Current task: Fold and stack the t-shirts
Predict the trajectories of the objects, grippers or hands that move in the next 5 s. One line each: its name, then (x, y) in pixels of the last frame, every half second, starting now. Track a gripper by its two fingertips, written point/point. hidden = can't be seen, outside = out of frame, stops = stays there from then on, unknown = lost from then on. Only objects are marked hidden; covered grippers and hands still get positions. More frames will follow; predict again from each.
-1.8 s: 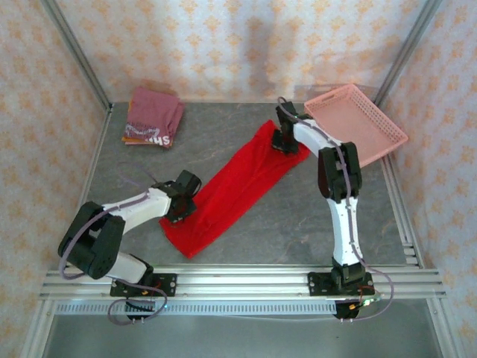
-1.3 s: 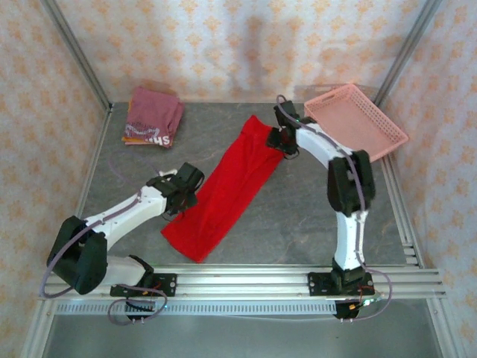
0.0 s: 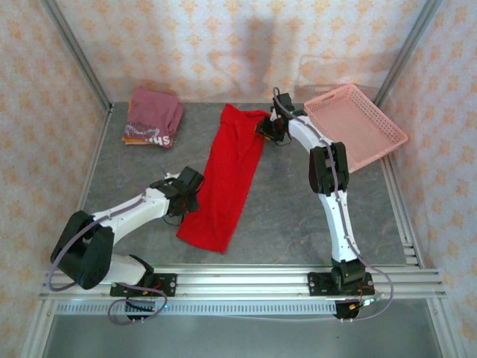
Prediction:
red t-shirt: (226, 179) (229, 180) (232, 181) (236, 182) (238, 182) (238, 182) (238, 182) (238, 183) (239, 179) (239, 165) (239, 161)
robot's left gripper: (178, 207)/(191, 203) (181, 221)/(190, 220) (191, 229)/(193, 229) (218, 237)/(220, 237) (204, 237)/(219, 235) (207, 245)/(219, 243) (210, 246)/(217, 245) (211, 245)/(212, 245) (212, 234)/(212, 234) (211, 206)/(211, 206) (211, 182)/(212, 182)
robot's right gripper: (257, 133)/(264, 136) (260, 141)/(273, 146) (262, 161)/(274, 166) (279, 181)/(291, 186) (264, 221)/(275, 226) (254, 246)/(261, 249) (255, 246)/(255, 246) (256, 245)/(256, 245) (255, 230)/(255, 230) (250, 200)/(250, 200) (255, 180)/(256, 180)

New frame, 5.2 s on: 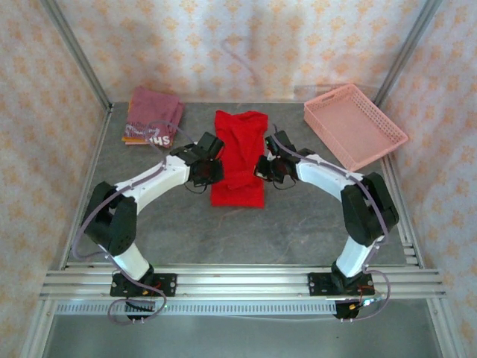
robot's left gripper: (215, 178)/(215, 178) (215, 169)/(216, 169) (218, 167)/(218, 167) (211, 167)/(225, 164) (188, 171)/(213, 164) (182, 184)/(208, 177) (198, 193)/(216, 186) (211, 205)/(221, 201) stops
robot's right gripper: (257, 174)/(257, 175) (257, 168)/(257, 168) (257, 164)/(257, 164) (253, 159)/(264, 163) (233, 174)/(241, 176) (234, 156)/(242, 159) (248, 153)/(259, 156) (262, 200)/(272, 205) (258, 198)/(265, 203) (257, 195)/(262, 199) (259, 194)/(263, 197)

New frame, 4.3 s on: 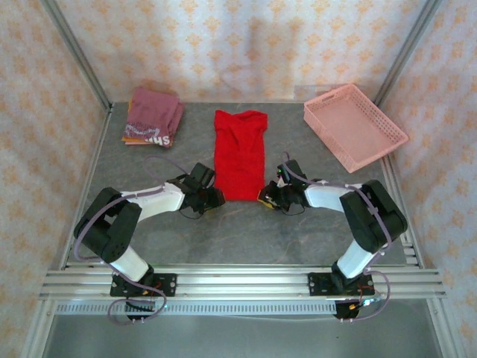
red t-shirt: (240, 156) (240, 156) (240, 156) (240, 156) (240, 156) (240, 156) (242, 172) (243, 178) (243, 173) (245, 170) (247, 164)
robot's left gripper: (212, 205)/(221, 201) (212, 205)/(221, 201) (212, 203)/(223, 199) (214, 193)/(223, 188) (211, 197)/(220, 192) (219, 196)/(219, 196) (216, 207)/(216, 207) (214, 224)/(214, 224) (215, 183)/(215, 183) (223, 156)/(223, 156) (224, 142)/(224, 142)
robot's right gripper: (260, 199)/(264, 202) (257, 194)/(264, 199) (261, 195)/(261, 195) (261, 195)/(261, 195) (261, 195)/(261, 195) (261, 195)/(261, 195) (263, 209)/(263, 209) (269, 220)/(269, 220) (269, 175)/(269, 175) (273, 152)/(273, 152) (270, 140)/(270, 140)

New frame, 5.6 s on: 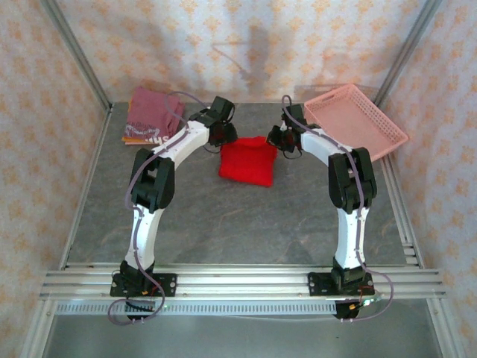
red t-shirt: (247, 160) (247, 160) (247, 159) (247, 159) (247, 159) (247, 159) (242, 157) (233, 153) (230, 153) stops
stack of folded mauve and orange t-shirts: (153, 118) (153, 118) (153, 118) (153, 118) (153, 118) (153, 118) (153, 118) (153, 118) (153, 118) (153, 121) (152, 136)
robot's left gripper: (224, 139)/(232, 137) (213, 140)/(236, 132) (220, 160)/(228, 156) (221, 170)/(228, 167) (204, 153)/(228, 146) (209, 161)/(230, 158) (224, 158)/(229, 157) (202, 155)/(221, 151) (155, 121)/(176, 114) (144, 126)/(158, 115) (144, 146)/(158, 135)
robot's right gripper: (269, 141)/(273, 143) (264, 128)/(275, 132) (236, 134)/(243, 136) (235, 139)/(243, 141) (257, 134)/(272, 140) (261, 158)/(274, 163) (254, 160)/(260, 163) (245, 157)/(250, 159) stops

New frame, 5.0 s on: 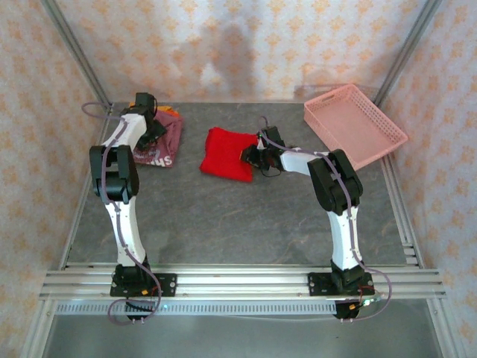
red t-shirt: (229, 154) (229, 154) (229, 155) (228, 155) (228, 156) (227, 156) (215, 148) (195, 139) (178, 135) (165, 128) (159, 128)
robot's left gripper: (144, 147)/(158, 136) (144, 152)/(157, 140) (144, 140)/(164, 125) (195, 155)/(216, 150) (208, 154)/(219, 153) (214, 156)/(215, 155) (201, 140)/(201, 141) (180, 128)/(180, 129) (168, 116)/(168, 116) (157, 113)/(158, 113) (134, 114)/(135, 114)
robot's right gripper: (242, 158)/(247, 161) (242, 159)/(247, 161) (242, 159)/(249, 162) (242, 157)/(254, 162) (246, 159)/(258, 164) (249, 161)/(261, 166) (253, 157)/(265, 162) stops

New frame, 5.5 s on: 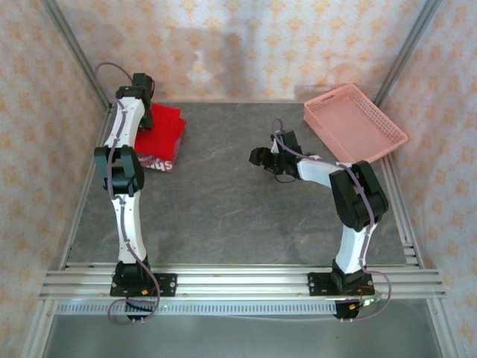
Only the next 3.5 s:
robot's left gripper: (125, 125)/(141, 128) (113, 115)/(140, 116) (134, 114)/(149, 110) (133, 130)/(146, 119) (134, 129)/(147, 115) (128, 115)/(151, 101) (129, 168)/(156, 161) (140, 172)/(166, 170)
robot's right gripper: (251, 158)/(263, 163) (251, 158)/(263, 163) (251, 158)/(263, 163) (253, 158)/(265, 163) (255, 158)/(267, 164) (261, 152)/(275, 157) (302, 145)/(328, 151) (326, 156)/(352, 164)

